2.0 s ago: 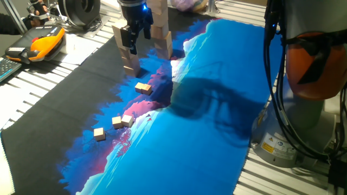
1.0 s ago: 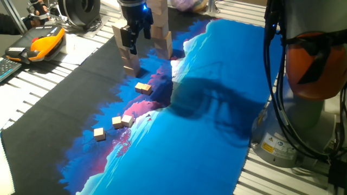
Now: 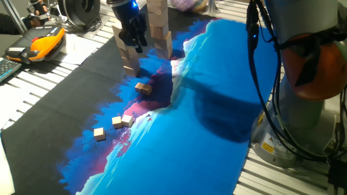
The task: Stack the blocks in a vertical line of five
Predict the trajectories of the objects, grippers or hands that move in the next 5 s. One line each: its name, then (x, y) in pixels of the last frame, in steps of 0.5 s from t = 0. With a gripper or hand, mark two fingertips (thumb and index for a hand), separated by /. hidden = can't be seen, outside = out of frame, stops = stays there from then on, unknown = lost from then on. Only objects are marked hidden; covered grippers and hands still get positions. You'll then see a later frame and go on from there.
human hand: (36, 18)/(40, 8) (36, 18)/(40, 8) (36, 18)/(40, 8) (35, 17)/(40, 9) (31, 9)/(38, 2) (28, 6)/(34, 1) (25, 4)/(31, 1) (24, 10)/(32, 3) stops
gripper: (140, 51)/(145, 44) (142, 48)/(143, 48) (143, 48)/(143, 48) (143, 48)/(143, 48) (142, 48)/(142, 48) (142, 48)/(142, 48) (142, 49)/(142, 48) (137, 63)/(144, 56) (138, 75)/(149, 65) stops

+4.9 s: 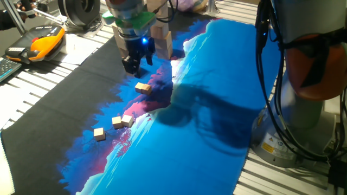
small wooden cube: (147, 89) (147, 89) (147, 89) (147, 89) (147, 89) (147, 89) (147, 89) (147, 89) (149, 88) (151, 87) (154, 86)
gripper: (138, 76)/(150, 64) (138, 76)/(150, 65) (138, 80)/(149, 69) (138, 81)/(149, 70) (139, 81)/(149, 70) (136, 87)/(146, 76) (141, 92)/(150, 81) (144, 93)/(150, 85) (147, 91)/(150, 86) (153, 89)/(156, 84) (153, 89)/(157, 84)

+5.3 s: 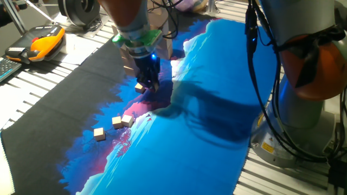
small wooden cube: (154, 86) (158, 87) (165, 96) stops
human hand: (22, 5)/(28, 1) (21, 5)/(27, 1) (25, 7)/(30, 2) (23, 6)/(29, 1) (22, 6)/(28, 1) (20, 5)/(25, 0) (15, 2)/(20, 0) (16, 2)/(21, 0) (19, 4)/(24, 0) stops
gripper: (153, 89)/(157, 84) (156, 90)/(160, 85) (167, 98)/(170, 93) (165, 100)/(169, 95) (163, 102)/(169, 94) (155, 97)/(165, 85) (146, 89)/(156, 79) (144, 87)/(155, 77) (144, 87)/(155, 78) (142, 87)/(156, 75) (140, 87)/(154, 75)

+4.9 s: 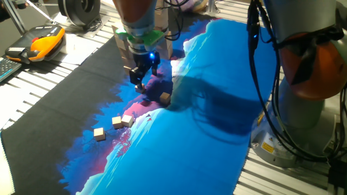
small wooden cube: (140, 88) (140, 88) (140, 88) (140, 88) (140, 88) (140, 88) (140, 88) (141, 87) (142, 86) (144, 84) (146, 82)
gripper: (141, 87)/(155, 75) (139, 89)/(150, 79) (139, 90)/(150, 81) (140, 90)/(151, 80) (142, 90)/(150, 82) (140, 90)/(149, 80) (135, 89)/(145, 78) (138, 91)/(145, 82) (141, 89)/(144, 84) (145, 85)/(148, 81) (145, 85)/(149, 80)

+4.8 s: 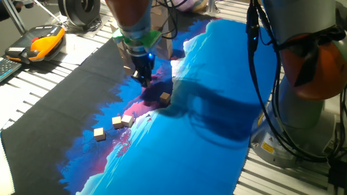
small wooden cube: (146, 82) (146, 82) (146, 82) (151, 85) (159, 89) (164, 91) stops
gripper: (145, 85)/(149, 80) (145, 85)/(149, 80) (145, 85)/(149, 80) (149, 83)/(153, 79) (158, 92)/(162, 87) (163, 92)/(166, 87) (163, 94)/(167, 90) (163, 95)/(167, 90) (163, 95)/(167, 90) (159, 96)/(169, 86) (156, 91)/(165, 83)

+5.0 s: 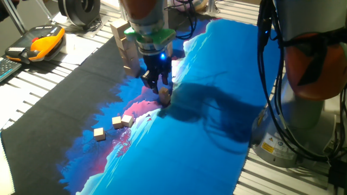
gripper: (156, 91)/(165, 83) (159, 90)/(163, 86) (160, 88)/(160, 88) (160, 88)/(160, 88) (160, 88)/(160, 88) (160, 88)/(160, 88) (160, 88)/(160, 88) (153, 88)/(156, 86) (133, 92)/(142, 86) (117, 104)/(127, 96) (118, 112)/(126, 102)

